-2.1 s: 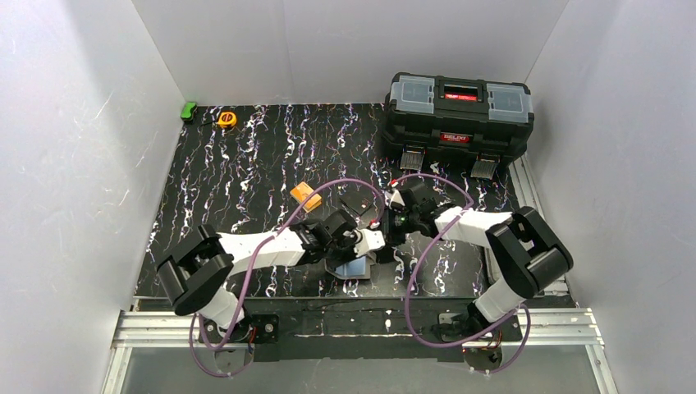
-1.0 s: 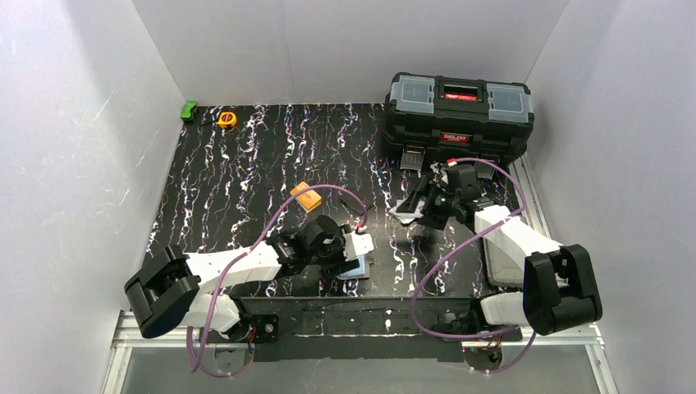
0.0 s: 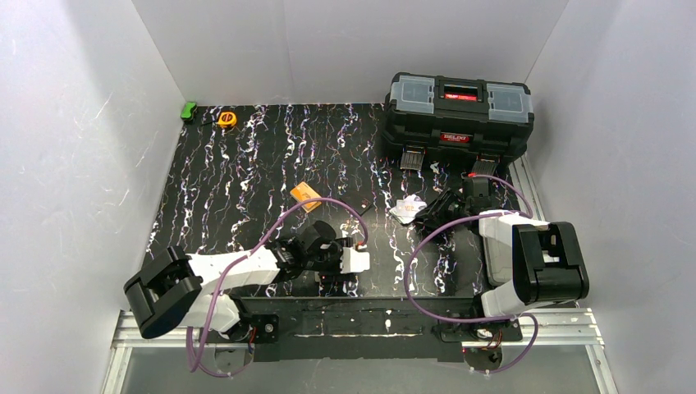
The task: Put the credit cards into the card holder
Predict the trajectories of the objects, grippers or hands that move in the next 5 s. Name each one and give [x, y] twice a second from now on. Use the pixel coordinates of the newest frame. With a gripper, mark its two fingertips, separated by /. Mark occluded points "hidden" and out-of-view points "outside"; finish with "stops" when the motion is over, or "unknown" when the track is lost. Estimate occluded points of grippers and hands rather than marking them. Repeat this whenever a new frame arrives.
white credit card: [407, 211] [407, 211] [407, 211] [407, 210] [408, 208] [407, 212] [391, 227] [385, 239] [378, 253] [373, 259] [368, 260]
robot's left gripper: [347, 256]/[347, 271] [349, 256]/[349, 271] [349, 258]/[348, 272] [349, 257]/[348, 272] [350, 257]/[349, 272] [356, 257]/[354, 271] [358, 258]/[355, 271] [359, 260]/[355, 273] [355, 261]/[352, 273] [349, 246]/[349, 263] [334, 236]/[339, 253]
robot's right gripper: [417, 214]/[424, 222] [421, 212]/[426, 218] [422, 216]/[424, 217] [422, 215]/[422, 215] [424, 212]/[424, 212] [420, 221]/[420, 221] [401, 230]/[401, 230] [385, 241]/[385, 241] [386, 257]/[386, 257] stops

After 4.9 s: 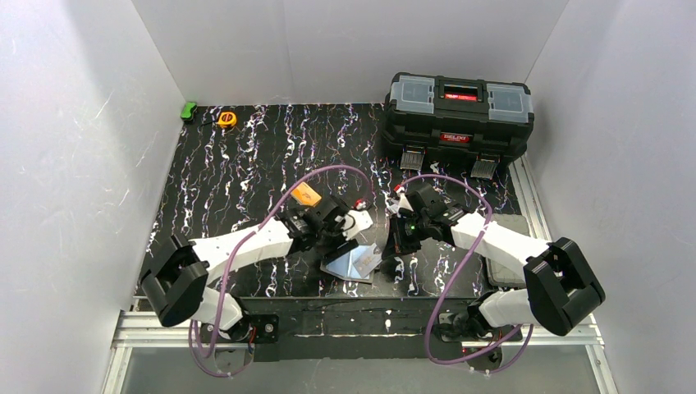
blue-lined card holder: [349, 263] [349, 262] [350, 262] [351, 257] [356, 224] [355, 209] stops
white credit card: [368, 260] [368, 260] [367, 259] [366, 255] [364, 242] [372, 224] [374, 217] [373, 215] [372, 213] stops
robot's left gripper: [327, 236]/[334, 253] [321, 241]/[333, 254] [329, 248]/[338, 255] [338, 257]/[338, 258] [340, 218]/[340, 218] [338, 199]/[338, 199] [337, 205]/[337, 205] [341, 206]/[341, 206] [343, 202]/[343, 202] stops
robot's right gripper: [382, 257]/[382, 257] [382, 257]/[382, 257] [382, 256]/[382, 256] [380, 254]/[380, 254] [378, 241]/[378, 241] [392, 212]/[392, 212] [390, 216]/[390, 216] [397, 205]/[397, 205] [393, 206]/[393, 206] [389, 205]/[389, 205] [386, 205]/[386, 205]

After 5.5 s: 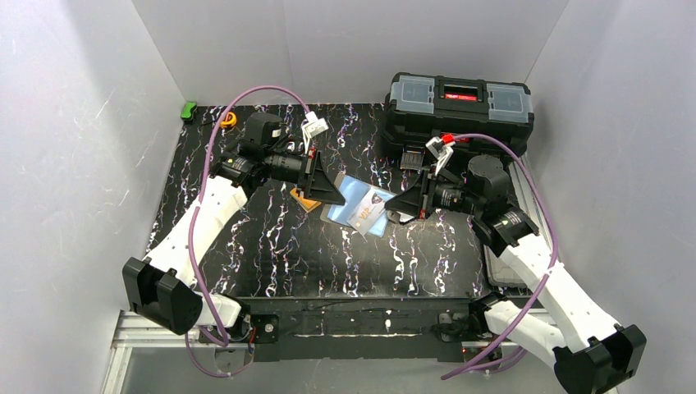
blue-lined card holder: [359, 206] [359, 207] [360, 210] [358, 217] [362, 220] [362, 216] [357, 214] [350, 239] [347, 250] [344, 253] [342, 255]
white credit card: [367, 212] [365, 212] [362, 212] [355, 215] [358, 217] [359, 215] [355, 214] [348, 238] [345, 249] [343, 252] [341, 254]
robot's left gripper: [345, 202]/[345, 202] [346, 203]/[346, 203] [347, 204]/[347, 204] [347, 202]/[347, 203] [348, 213]/[349, 214] [348, 208]/[348, 208] [341, 213]/[341, 213] [336, 238]/[337, 238] [332, 248]/[332, 248] [330, 253]/[330, 253] [329, 253]/[330, 252]
robot's right gripper: [385, 203]/[385, 203] [382, 203]/[382, 203] [380, 201]/[380, 201] [372, 205]/[372, 205] [372, 201]/[372, 201] [372, 198]/[375, 197] [373, 188]/[385, 186] [363, 223]/[375, 223] [354, 239]/[366, 240] [353, 242]/[357, 243] [356, 250]/[357, 250]

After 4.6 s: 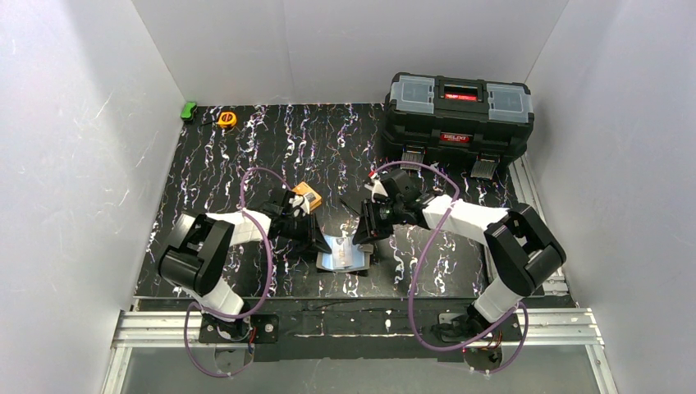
robot's left gripper: [330, 253]/[331, 253] [329, 253]/[330, 253] [328, 254]/[333, 252] [329, 256]/[337, 254] [331, 256]/[336, 254] [332, 256]/[333, 256] [329, 257]/[342, 253] [318, 233]/[329, 234] [317, 233]/[321, 243] [318, 250]/[319, 260] [316, 260]/[317, 268]
robot's right gripper: [352, 242]/[358, 242] [355, 250]/[357, 249] [354, 260]/[354, 260] [352, 259]/[352, 259] [343, 255]/[343, 255] [354, 254]/[354, 254] stops

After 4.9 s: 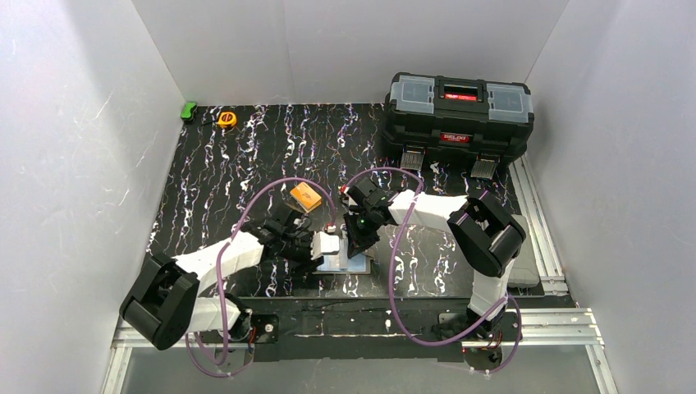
robot's left gripper: [317, 262]/[317, 270] [315, 267]/[315, 273] [314, 268]/[314, 273] [315, 268]/[315, 273] [313, 268]/[313, 274] [311, 263]/[311, 273] [312, 236]/[315, 245] [314, 231]/[316, 240] [315, 233]/[317, 242] [297, 200]/[303, 207] [292, 186]/[297, 193]
robot's right gripper: [349, 255]/[349, 255] [346, 257]/[346, 257] [341, 256]/[341, 256] [336, 255]/[336, 255] [336, 256]/[336, 256] [349, 256]/[350, 256] [351, 232]/[354, 232] [363, 253]/[365, 253] [365, 260]/[366, 260] [349, 210]/[359, 209] [317, 164]/[331, 164]

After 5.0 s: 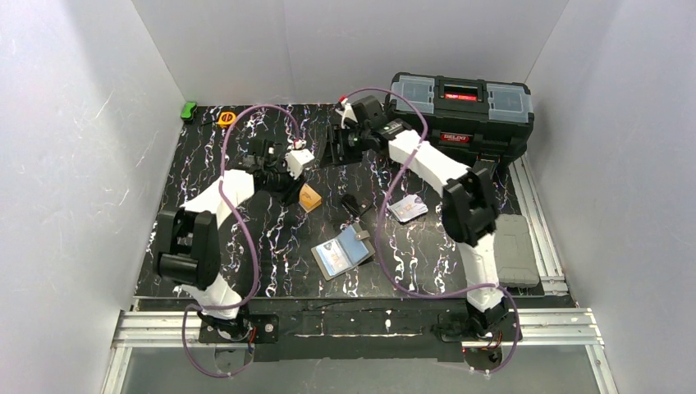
orange credit card: [306, 196] [306, 196] [306, 196] [308, 197] [309, 198] [309, 198] [309, 198] [311, 198] [314, 199] [317, 196] [324, 190]
robot's left gripper: [293, 193]/[298, 200] [293, 184]/[298, 191] [297, 187]/[302, 194] [302, 184]/[306, 192] [299, 194]/[302, 202] [297, 192]/[300, 200] [298, 191]/[301, 199] [301, 191]/[303, 199] [306, 190]/[308, 198] stops
robot's right gripper: [320, 163]/[334, 163] [317, 166]/[329, 169] [311, 177]/[321, 180] [309, 184]/[318, 187] [308, 184]/[317, 188] [308, 184]/[317, 188] [308, 185]/[317, 188] [307, 189]/[316, 192] [308, 190]/[317, 193] [318, 192]/[322, 193] [325, 192]/[325, 192]

